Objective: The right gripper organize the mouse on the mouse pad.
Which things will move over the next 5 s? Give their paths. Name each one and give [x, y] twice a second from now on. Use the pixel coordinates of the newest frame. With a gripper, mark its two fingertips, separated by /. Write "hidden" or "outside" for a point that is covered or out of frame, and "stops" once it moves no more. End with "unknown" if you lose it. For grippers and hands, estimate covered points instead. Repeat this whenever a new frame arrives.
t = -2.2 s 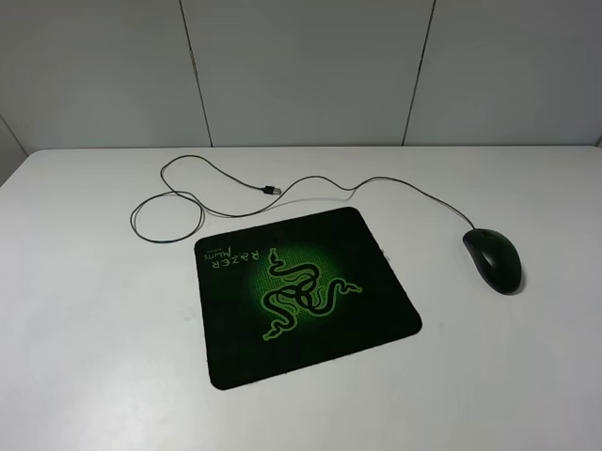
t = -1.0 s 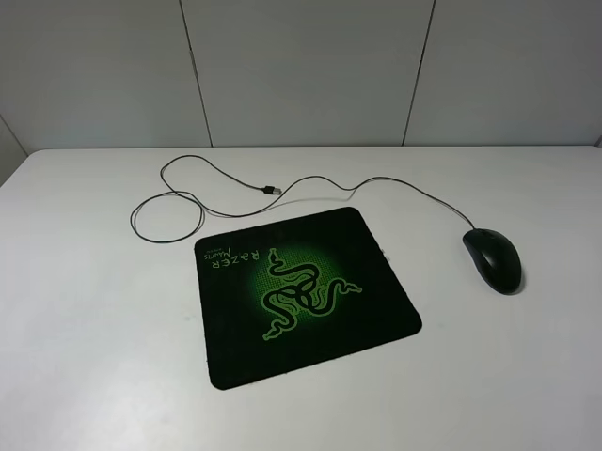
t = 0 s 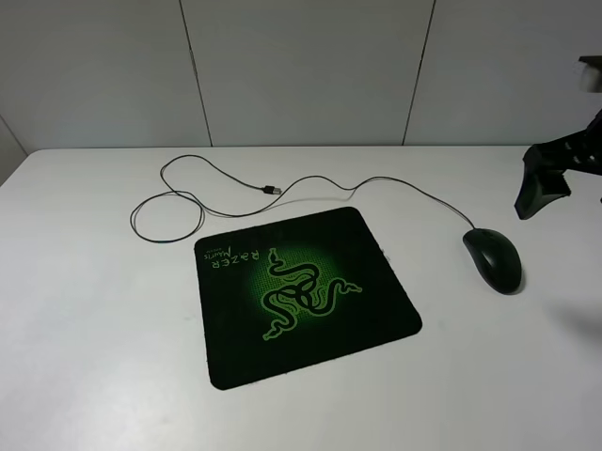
black wired mouse: [494, 260] [494, 260] [494, 260] [494, 260] [494, 260] [494, 260] [495, 261] [497, 258] [498, 247] [463, 240] [412, 237]
right gripper: [520, 215]/[600, 209] [484, 251]/[550, 243] [473, 253]/[533, 246] [467, 258]/[526, 251] [463, 267]/[520, 260] [464, 271]/[519, 261] [471, 272]/[515, 261] [476, 267]/[514, 257] [475, 255]/[515, 246] [439, 249]/[481, 240] [387, 247]/[430, 238]

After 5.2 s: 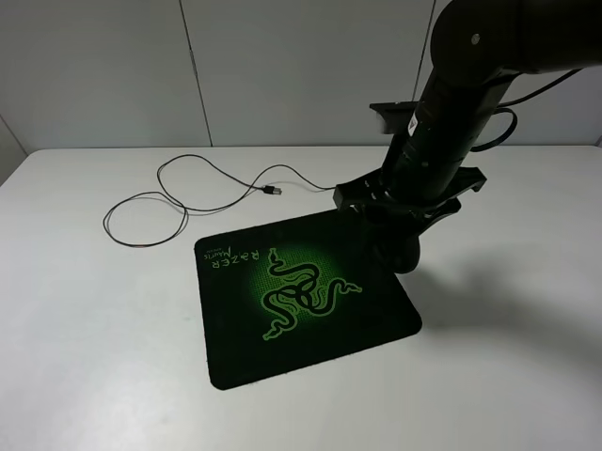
black wired mouse: [391, 236] [351, 251] [318, 264] [314, 271] [315, 271] [321, 274] stops
right gripper: [367, 246]/[410, 237] [328, 263]/[370, 252] [297, 277]/[339, 265] [293, 282]/[335, 272] [290, 282]/[337, 271] [280, 284]/[347, 270] [285, 279]/[351, 264] [293, 269]/[360, 247] [310, 255]/[384, 224] [355, 255]/[435, 219] [453, 302]/[529, 292]

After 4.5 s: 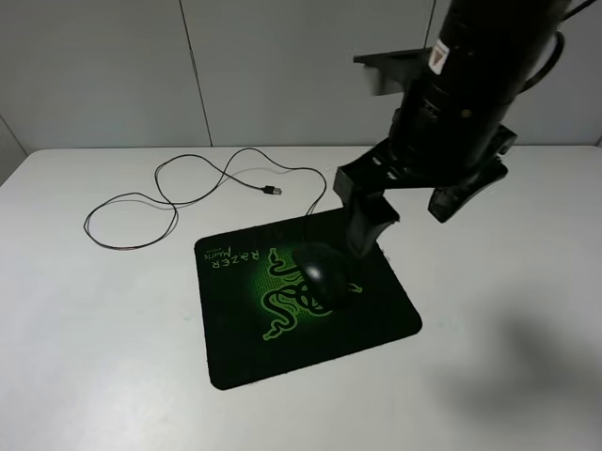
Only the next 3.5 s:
right gripper: [357, 255]/[437, 219] [457, 304]/[532, 295] outside outside outside outside outside outside

